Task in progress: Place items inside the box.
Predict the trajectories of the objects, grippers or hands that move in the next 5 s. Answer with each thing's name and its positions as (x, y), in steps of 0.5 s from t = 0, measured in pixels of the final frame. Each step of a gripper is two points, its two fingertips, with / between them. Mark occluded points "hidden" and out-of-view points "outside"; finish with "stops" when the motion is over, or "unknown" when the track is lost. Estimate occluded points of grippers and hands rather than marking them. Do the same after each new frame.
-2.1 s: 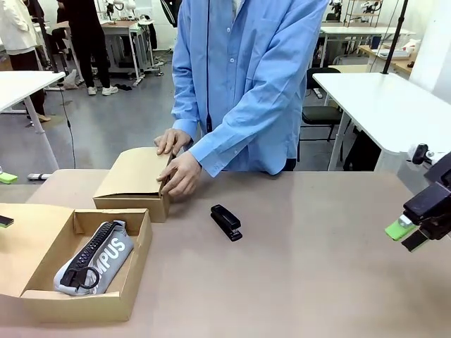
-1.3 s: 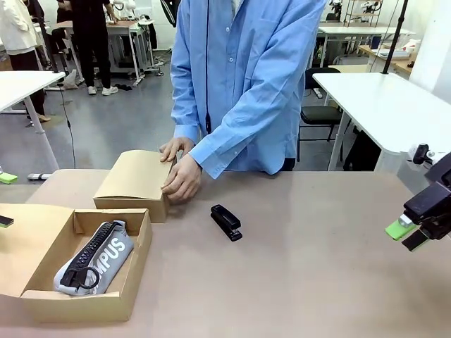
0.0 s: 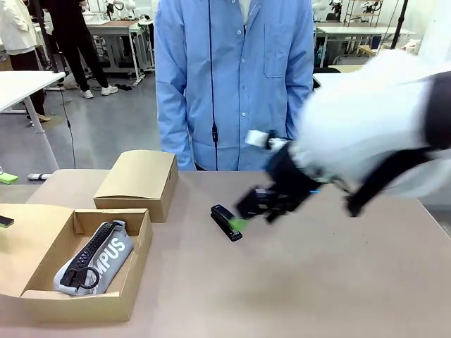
black stapler: (226, 223) (226, 223) (226, 223) (226, 223) (225, 223) (224, 223) (218, 222) (208, 210) (186, 191) (168, 216) (134, 242)
robot's right gripper: (277, 227)/(246, 229) (237, 220)/(206, 226) (243, 213)/(213, 219) (243, 215)/(215, 220) (234, 226)/(207, 232) (229, 226)/(210, 229) (223, 225)/(213, 227) (213, 212)/(202, 211) (192, 193)/(179, 186) (185, 212)/(171, 207) (138, 251)/(123, 244)

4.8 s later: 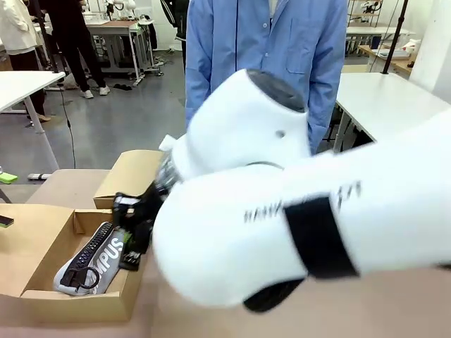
black stapler: (134, 244) (133, 239) (117, 245) (102, 252) (97, 255) (105, 262) (120, 269) stops
robot's right gripper: (144, 242)/(129, 237) (141, 238)/(126, 231) (120, 246)/(104, 241) (110, 252)/(96, 247) (101, 254)/(88, 249) (108, 251)/(83, 242) (116, 248)/(74, 233) (146, 235)/(103, 223) (162, 222)/(125, 201) (176, 222)/(140, 200) (192, 215)/(161, 187)

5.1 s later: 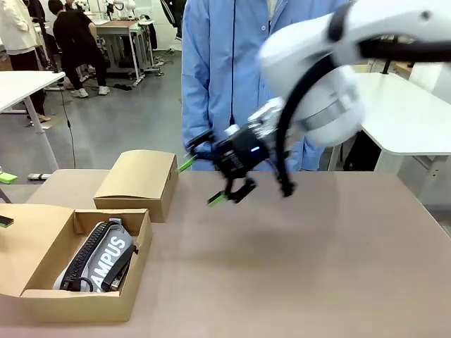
robot's left gripper: (13, 184)/(11, 223) (13, 184)/(10, 223) (13, 184)/(11, 223) (13, 184)/(11, 223) (13, 184)/(11, 223) (14, 175)/(17, 212) outside/(5, 146) outside/(8, 140) outside/(1, 132) outside/(2, 136) outside/(7, 150)
robot's right gripper: (207, 205)/(180, 173) (344, 192)/(340, 148) (415, 189)/(422, 151) stops

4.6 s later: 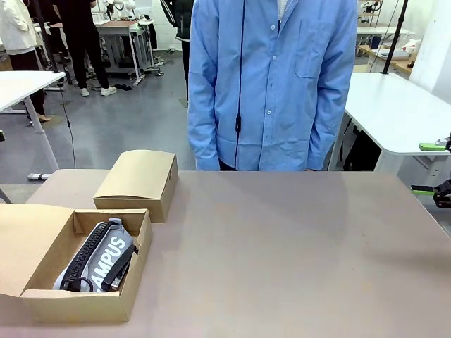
cardboard box with hinged lid: (73, 262) (73, 262) (73, 262) (73, 262) (73, 261) (73, 260) (73, 256) (73, 249) (73, 245) (73, 258) (73, 262)
robot's left gripper: outside/(2, 135) outside/(2, 138) outside outside outside outside/(3, 213) outside outside outside/(0, 156) outside/(11, 171) outside/(7, 169)

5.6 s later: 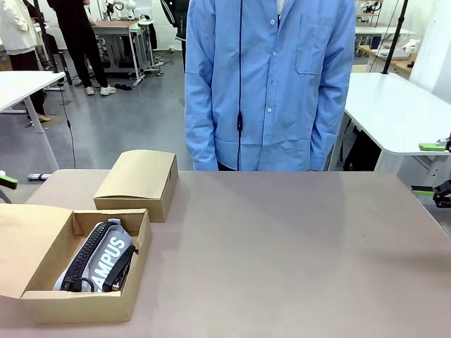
cardboard box with hinged lid: (73, 262) (73, 262) (73, 262) (73, 258) (73, 249) (75, 245) (81, 250) (86, 257) (86, 261) stops
robot's left gripper: outside/(15, 183) outside outside outside/(2, 215) outside outside outside/(34, 210) (47, 222)/(77, 186) (108, 225)/(124, 194) (125, 245)/(138, 217) (121, 245)/(133, 218)

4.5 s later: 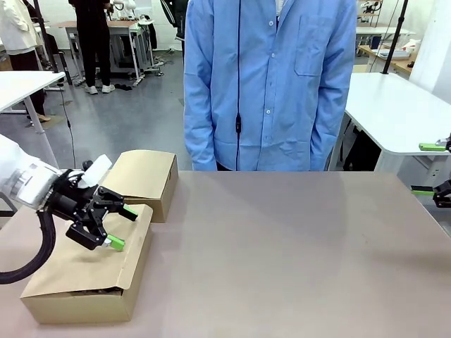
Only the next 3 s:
robot's left gripper: (125, 245)/(138, 217) (121, 245)/(133, 218) (35, 232)/(60, 222) (47, 175)/(64, 203) (36, 181)/(57, 207) stops

